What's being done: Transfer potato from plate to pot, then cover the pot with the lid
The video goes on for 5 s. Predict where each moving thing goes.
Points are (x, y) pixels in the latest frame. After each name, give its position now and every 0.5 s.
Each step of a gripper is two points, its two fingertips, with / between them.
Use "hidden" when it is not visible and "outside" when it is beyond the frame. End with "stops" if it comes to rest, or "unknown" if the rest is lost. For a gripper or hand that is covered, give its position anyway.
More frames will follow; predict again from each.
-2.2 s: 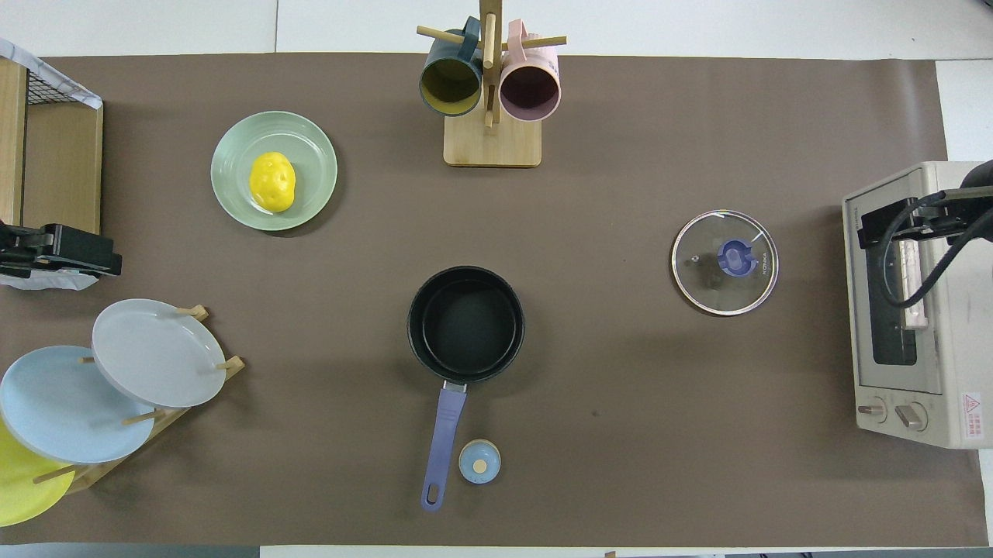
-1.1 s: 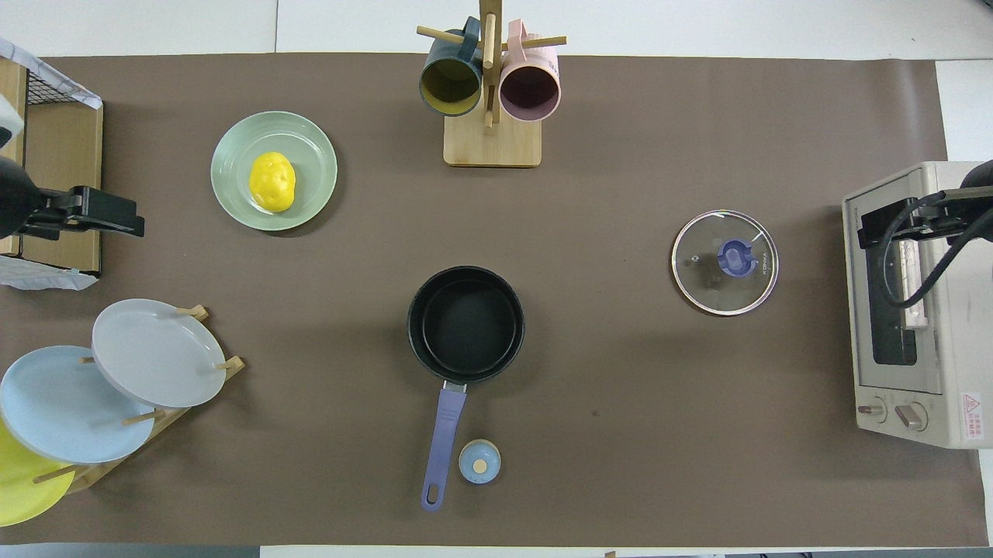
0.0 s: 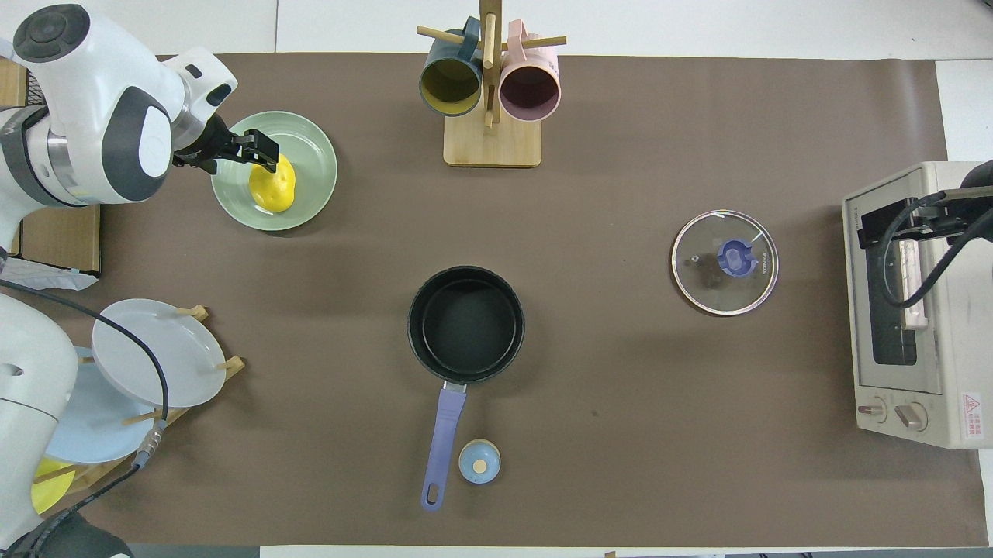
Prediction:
yellow potato: (273, 181) (273, 181) (270, 181) (254, 179) (292, 210) (402, 278) (453, 311) (461, 329) hidden hidden (464, 332)
glass lid with blue knob: (725, 262) (725, 262) (725, 262) (725, 262) (725, 262) (725, 262) (725, 262) (723, 264) (713, 255) (695, 250) (688, 248)
robot's left gripper: (276, 161)/(221, 162) (292, 171)/(238, 172) (287, 177)/(247, 177) (270, 161)/(231, 162) (305, 200)/(254, 208) (441, 283)/(396, 287) (469, 296)/(429, 298) (480, 321)/(442, 321) (485, 331)/(447, 330) (484, 331)/(446, 329) (471, 301)/(411, 300)
robot's right gripper: (947, 234)/(865, 238) (947, 234)/(865, 238) (936, 238)/(854, 243) (855, 218)/(782, 236) (765, 225)/(708, 242) (762, 239)/(707, 253) (757, 256)/(706, 269) (749, 259)/(716, 268) (750, 249)/(715, 260) (719, 240)/(683, 255) (717, 236)/(682, 252)

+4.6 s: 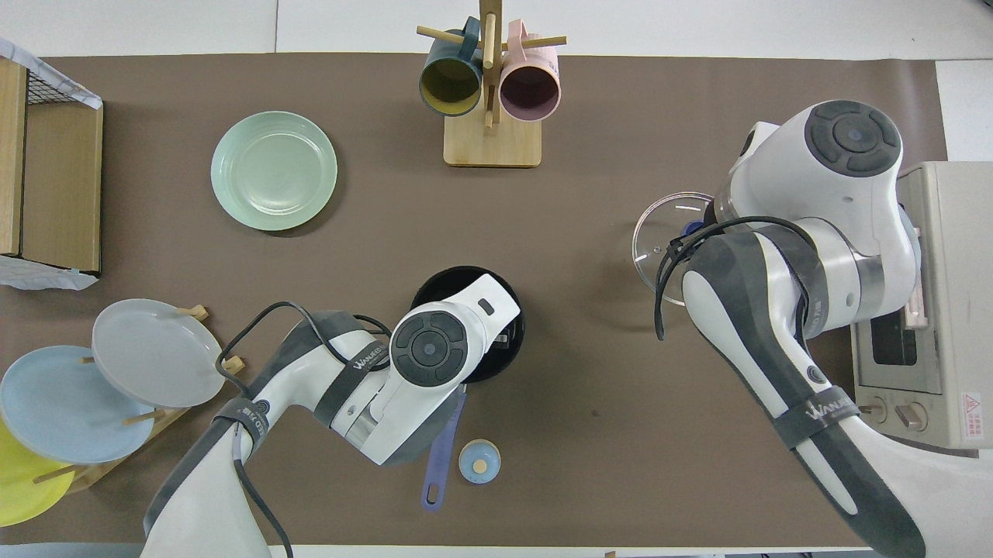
glass lid with blue knob: (689, 250) (684, 248) (625, 256) (462, 319) stops
robot's left gripper: (486, 328)/(442, 326) (453, 285)/(390, 286) (245, 216)/(169, 222) (116, 238)/(38, 234) (74, 269)/outside (82, 268)/outside (94, 253)/(2, 250) (102, 253)/(11, 250) stops
robot's right gripper: (718, 238)/(682, 254) (714, 235)/(678, 251) (578, 271)/(537, 282) (479, 317)/(439, 328) (486, 319)/(447, 330) (486, 322)/(448, 333) (483, 322)/(445, 333) (484, 321)/(446, 333) (492, 317)/(439, 334) (509, 293)/(446, 309) (715, 205)/(638, 219)

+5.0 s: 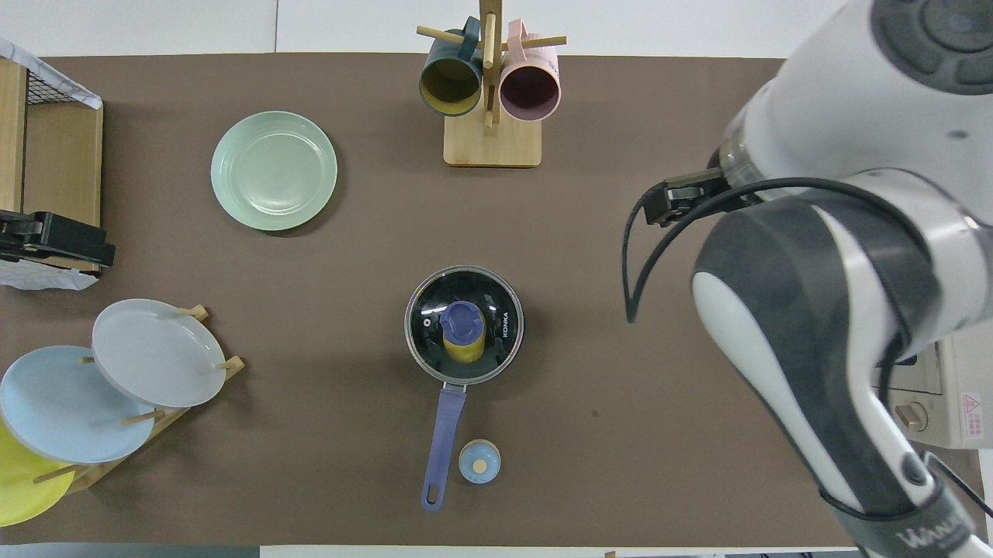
robot's right gripper: (735, 205)/(656, 218) (841, 229)/(754, 237) (876, 235)/(792, 243) (873, 238)/(789, 246) (890, 238)/(806, 243) (896, 238)/(812, 244) (903, 239)/(819, 243) (906, 238)/(822, 242) (914, 243)/(829, 246) (951, 244)/(865, 241) (951, 243)/(863, 241)

